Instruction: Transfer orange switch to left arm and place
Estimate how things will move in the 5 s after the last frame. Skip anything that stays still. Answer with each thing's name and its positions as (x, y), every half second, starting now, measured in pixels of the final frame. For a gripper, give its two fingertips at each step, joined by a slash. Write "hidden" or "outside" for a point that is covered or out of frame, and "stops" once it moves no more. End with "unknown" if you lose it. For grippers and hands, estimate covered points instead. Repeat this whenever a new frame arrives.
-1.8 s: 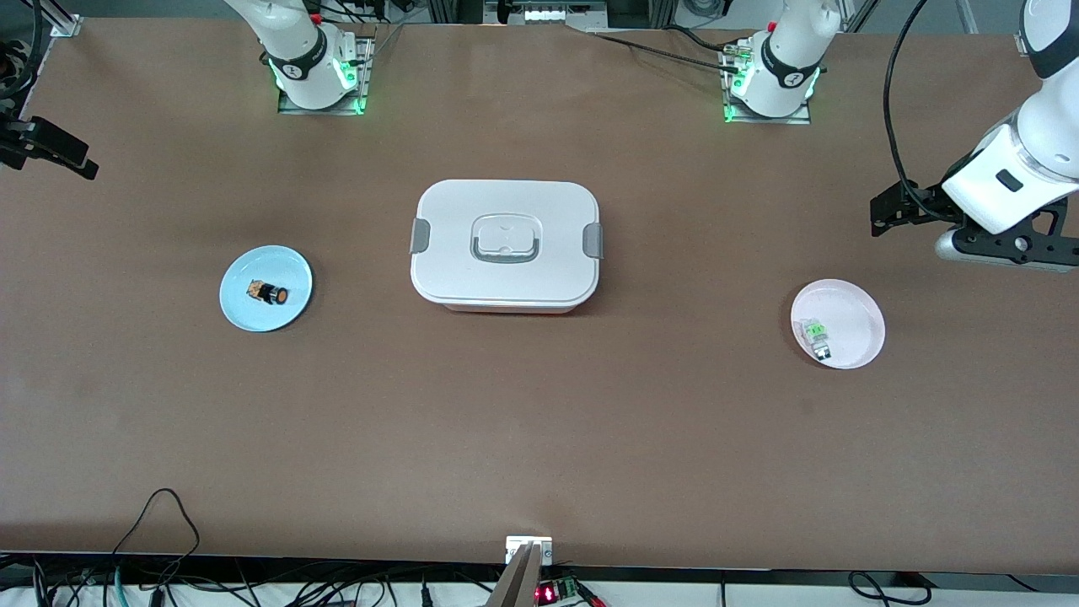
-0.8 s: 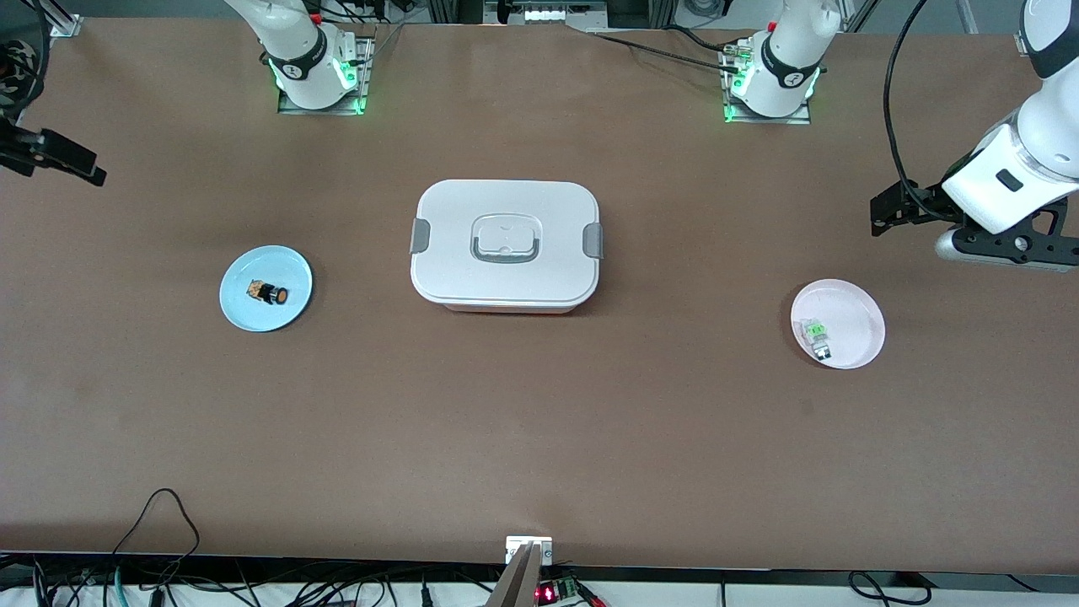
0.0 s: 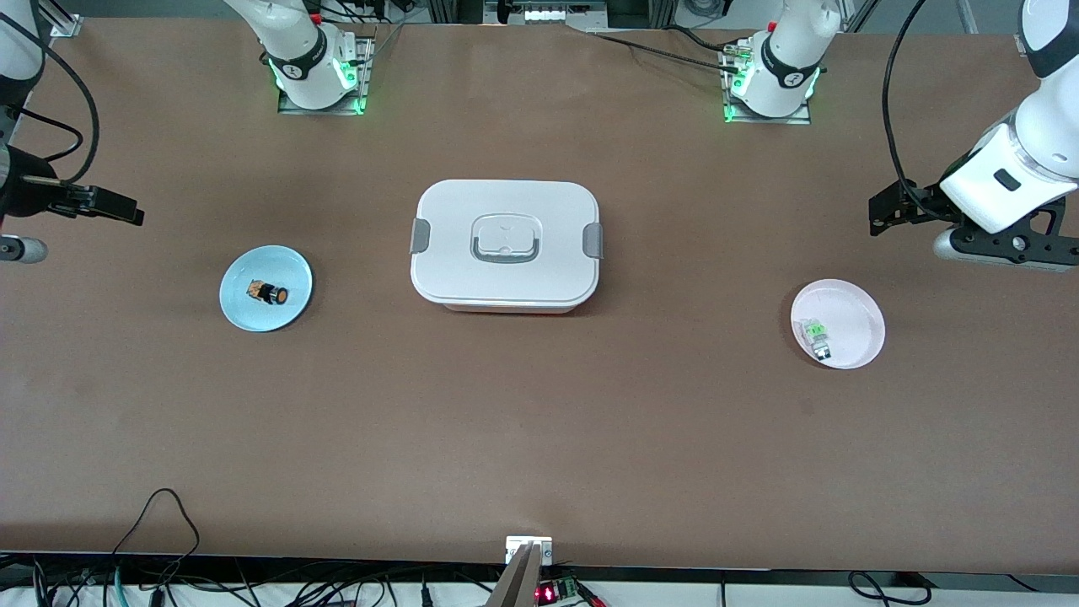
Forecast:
robot's right gripper: (79, 212)/(139, 219) (107, 240)/(164, 246) (144, 266)/(197, 270) (172, 282)/(222, 285) (195, 289)/(241, 292) (230, 291)/(274, 293) (233, 291)/(276, 293) (237, 289)/(279, 292) (244, 289)/(286, 291) (246, 287)/(288, 289) (239, 291)/(280, 295)

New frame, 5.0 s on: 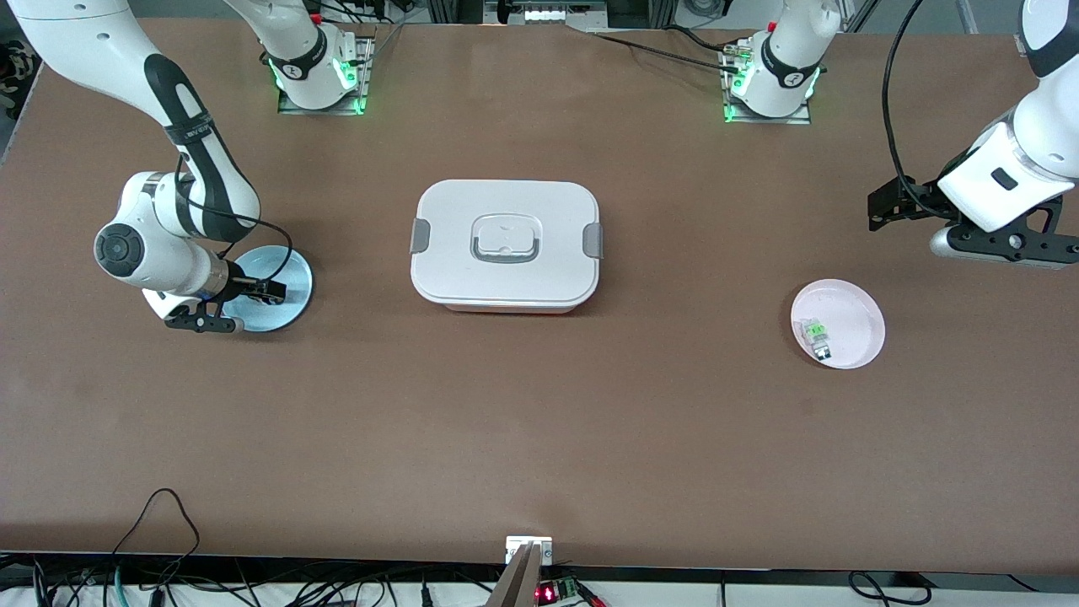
orange and black switch: (268, 292) (268, 292) (268, 292) (268, 292) (265, 292) (240, 294) (226, 302) (248, 306) (290, 304) (350, 282) (393, 258)
robot's left gripper: (875, 222)/(944, 230) (875, 222)/(944, 229) (875, 222)/(944, 229) (874, 221)/(944, 229) (873, 221)/(943, 229) (873, 221)/(943, 229) (875, 221)/(945, 229) (873, 208)/(942, 215) (859, 189)/(917, 199) (817, 147)/(847, 181) (755, 167)/(754, 208)
robot's right gripper: (239, 291)/(280, 295) (240, 292)/(281, 296) (247, 292)/(280, 296) (248, 294)/(279, 295) (250, 296)/(281, 295) (225, 296)/(260, 294) (207, 312)/(248, 301) (232, 319)/(272, 295) (279, 322)/(308, 284) (354, 303)/(372, 257) (392, 286)/(405, 238)

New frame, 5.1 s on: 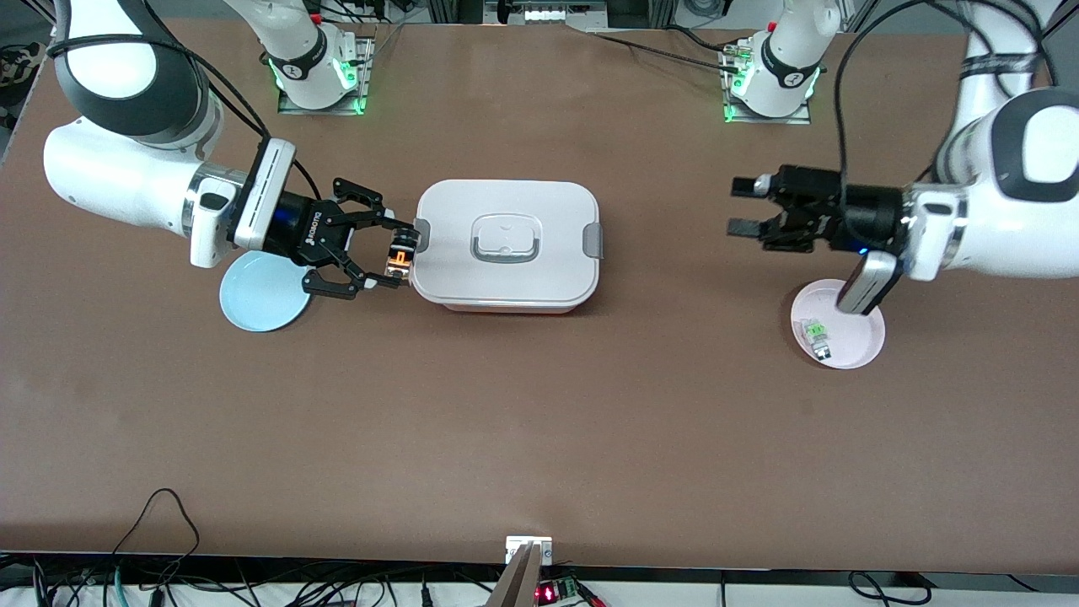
orange and black switch: (401, 253) (433, 241) (463, 230) (477, 228) (487, 228) (493, 231) (494, 231) (498, 235) (541, 266) (606, 273) (674, 273)
robot's left gripper: (732, 185)/(728, 223) (627, 256)/(618, 278) (537, 241)/(540, 264) (509, 223)/(515, 246) (493, 213)/(498, 235) (484, 228)/(489, 247) (482, 233)/(485, 246) (484, 237)/(488, 249) (527, 270)/(529, 282) (602, 277)/(608, 294) (661, 265)/(670, 284)
robot's right gripper: (399, 282)/(411, 234) (426, 267)/(437, 218) (469, 256)/(480, 208) (473, 256)/(485, 208) (485, 256)/(497, 209) (496, 254)/(508, 208) (496, 255)/(508, 209) (486, 262)/(505, 198) (428, 300)/(454, 237) (366, 336)/(395, 282) (302, 341)/(343, 303)

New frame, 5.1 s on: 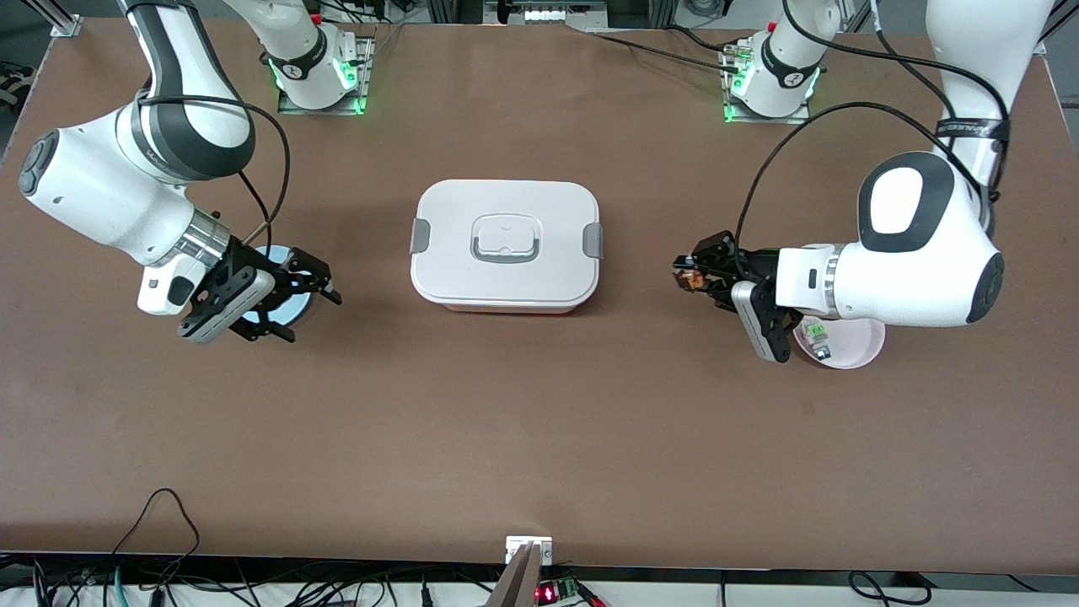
orange and black switch: (690, 273) hidden hidden hidden (856, 319) stops
robot's left gripper: (678, 261)/(688, 280) (766, 274)/(780, 293) (829, 286)/(837, 306) (864, 304)/(867, 324) (853, 307)/(855, 326) (846, 311)/(849, 330) (845, 304)/(848, 338) (876, 284)/(879, 331) (914, 243)/(930, 293) (874, 217)/(914, 256) (859, 208)/(928, 222)
robot's right gripper: (294, 337)/(337, 302) (226, 301)/(281, 283) (104, 260)/(172, 259) (34, 244)/(101, 254) (58, 234)/(124, 242) (73, 223)/(135, 230) (53, 223)/(119, 232) (48, 205)/(114, 213) stops

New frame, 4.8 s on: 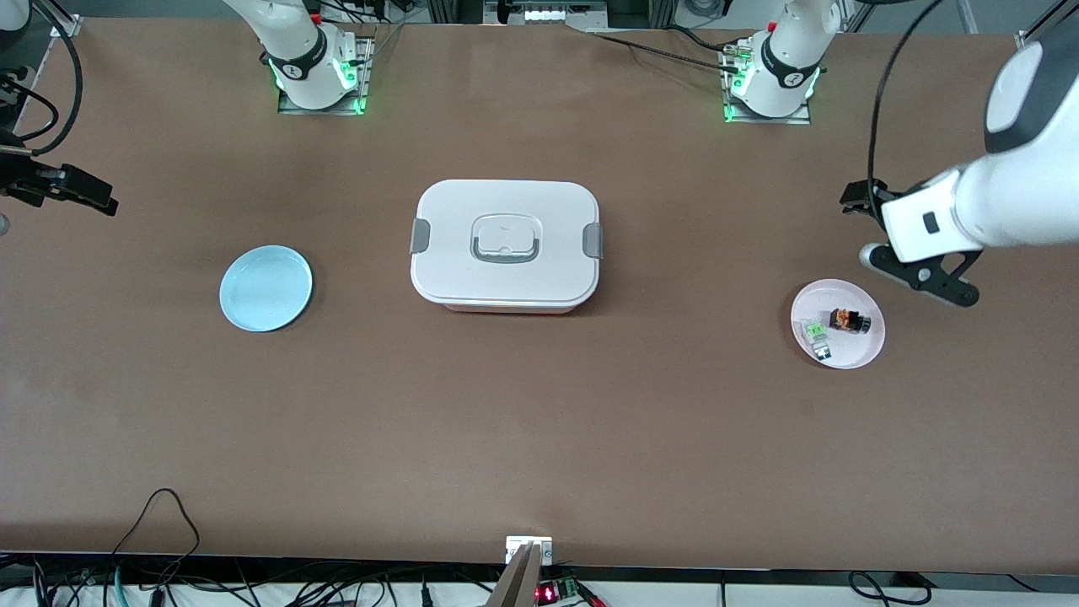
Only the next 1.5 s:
robot's left gripper: (850, 205)/(909, 231) (889, 220)/(959, 227) (888, 215)/(957, 219) (876, 213)/(944, 219)

